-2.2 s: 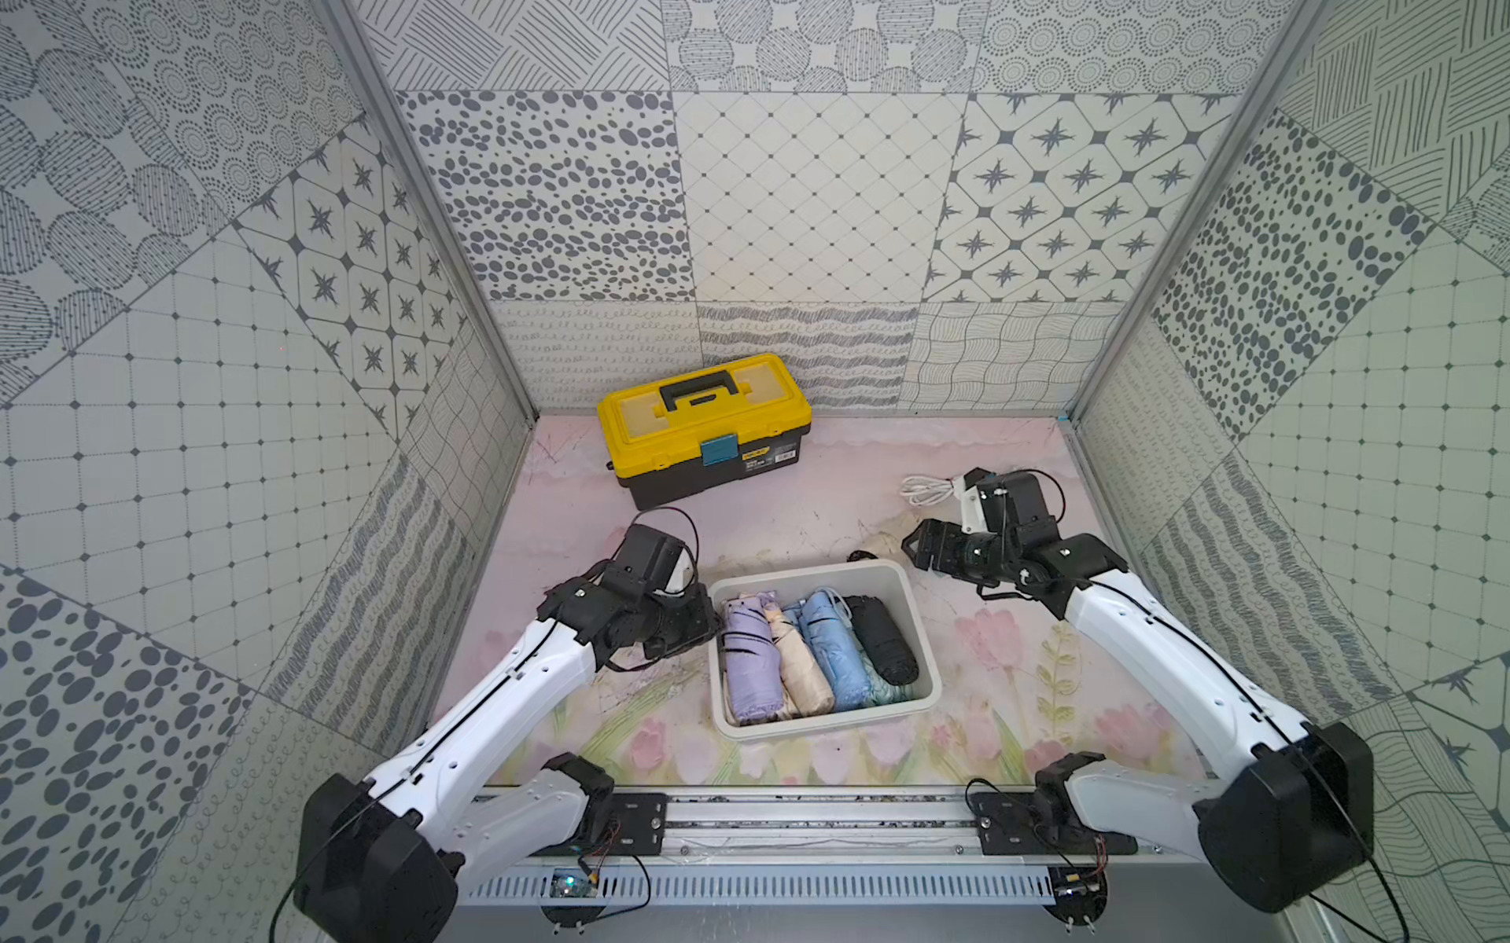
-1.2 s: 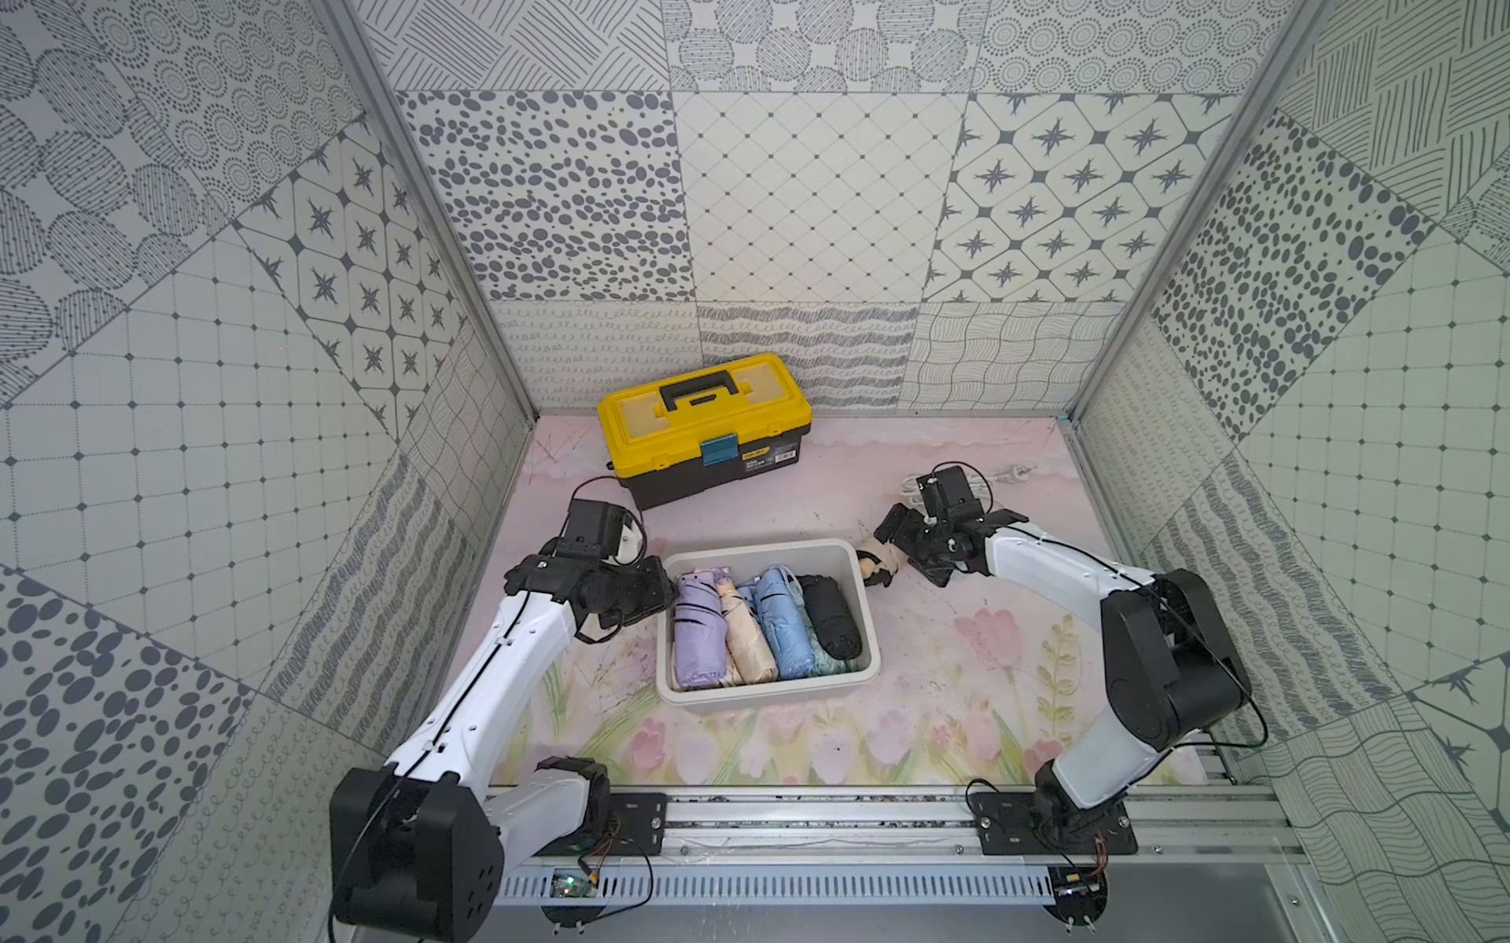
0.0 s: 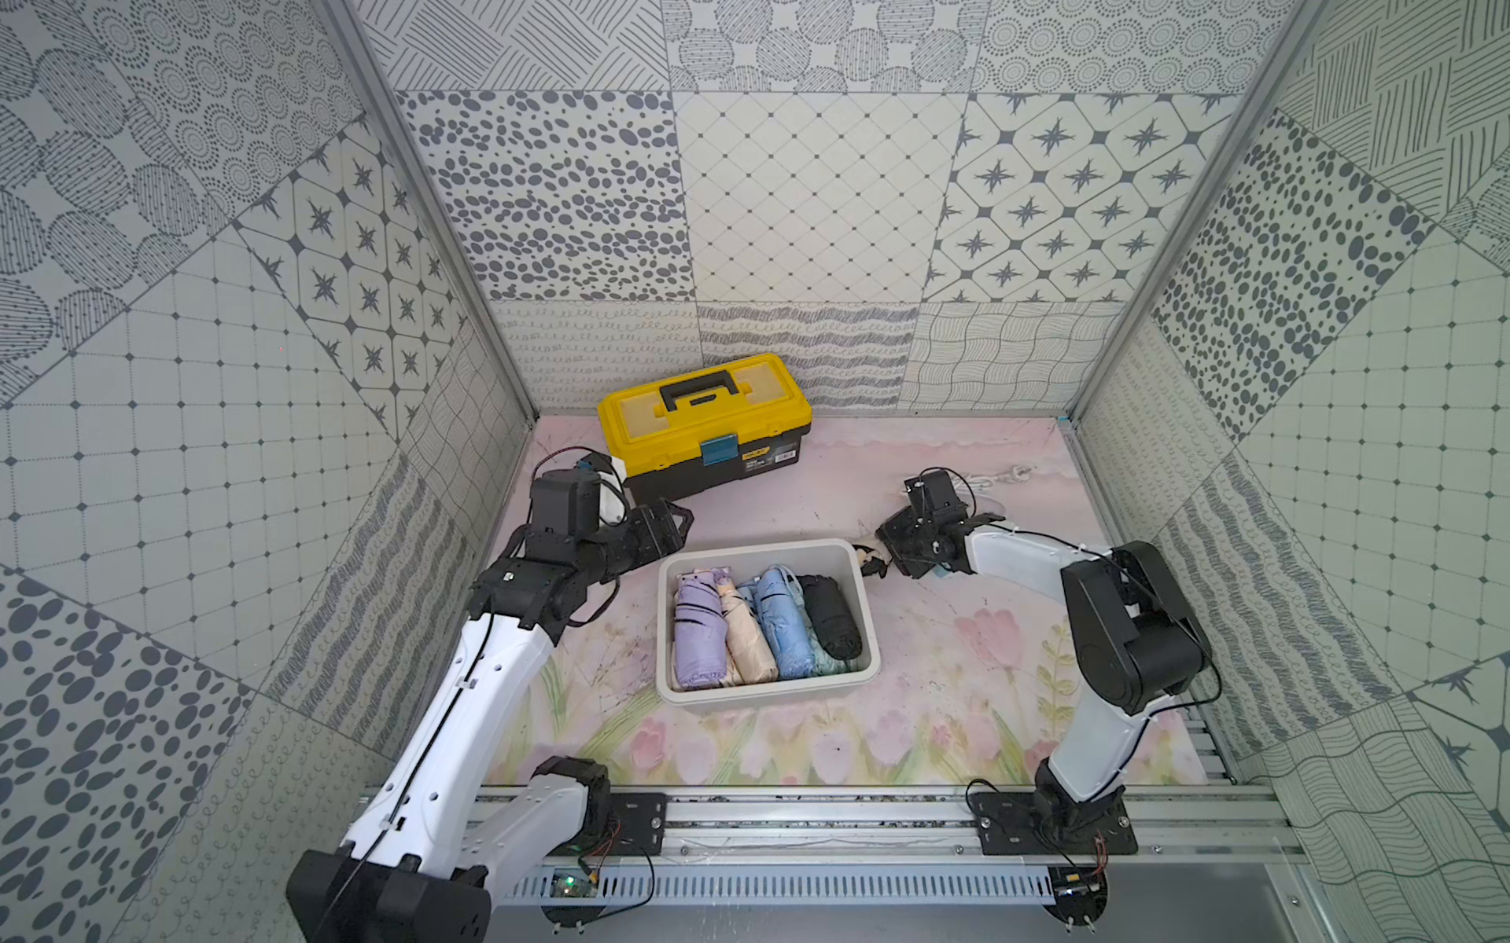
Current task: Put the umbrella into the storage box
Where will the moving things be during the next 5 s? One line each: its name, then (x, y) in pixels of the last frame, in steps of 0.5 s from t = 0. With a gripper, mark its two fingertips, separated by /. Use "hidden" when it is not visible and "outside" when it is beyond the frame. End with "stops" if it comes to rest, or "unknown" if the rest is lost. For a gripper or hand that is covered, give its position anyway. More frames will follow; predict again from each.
beige folded umbrella with black handle: (899, 547) (914, 551) (933, 555) (918, 563) (910, 566) (906, 567) (896, 557) (882, 531) (879, 567) (863, 592) (848, 594)
robot's left gripper: (650, 534)/(691, 516) (729, 499)/(765, 508) (871, 544)/(898, 619) (907, 563)/(923, 643) (882, 563)/(893, 619) (883, 566)/(888, 590) (877, 558)/(882, 582) (846, 523)/(853, 548) (845, 555)/(850, 581) (852, 575)/(855, 600) (841, 576)/(846, 615)
robot's right gripper: (879, 533)/(892, 553) (948, 505)/(955, 527) (944, 539)/(949, 564) (903, 562)/(909, 586) (902, 558)/(906, 582) (900, 556)/(903, 580) (921, 530)/(926, 580) (962, 532)/(1016, 527) (905, 625)/(920, 560) (875, 622)/(879, 571) (863, 619)/(865, 589)

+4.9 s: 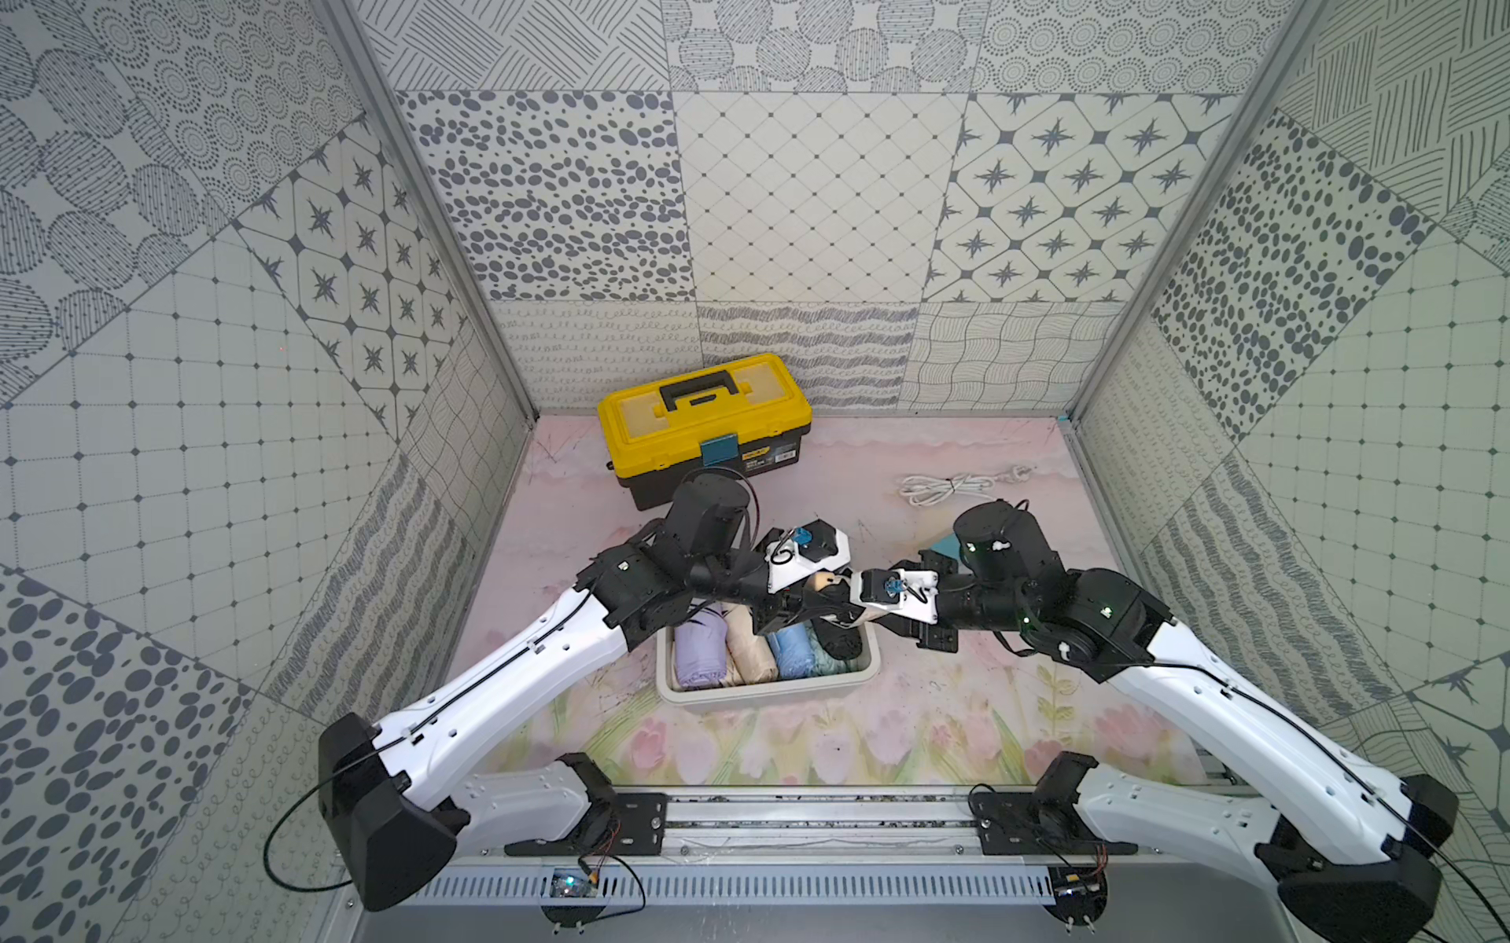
beige folded umbrella with black handle: (852, 594) (830, 598) (807, 604) (786, 615) (776, 618) (800, 608) (807, 606) (775, 596) stops
white storage box: (764, 620) (764, 620) (764, 620) (764, 620) (764, 620) (796, 614) (805, 613) (772, 600) stops
robot's left gripper: (844, 581)/(847, 607) (812, 561)/(825, 643) (707, 518)/(766, 554) (631, 579)/(692, 561) (641, 637)/(681, 621) (692, 624)/(712, 618) (676, 594)/(735, 585) (632, 554)/(686, 548) (633, 517)/(686, 517) (626, 518)/(683, 524) (603, 544)/(660, 545)
robot's right gripper: (866, 617)/(868, 587) (857, 635)/(865, 610) (790, 611)/(811, 602) (768, 611)/(790, 613) (761, 590)/(804, 599) (905, 535)/(948, 553) (971, 541)/(1027, 561) (958, 554)/(1012, 556) (957, 538)/(1009, 536) stops

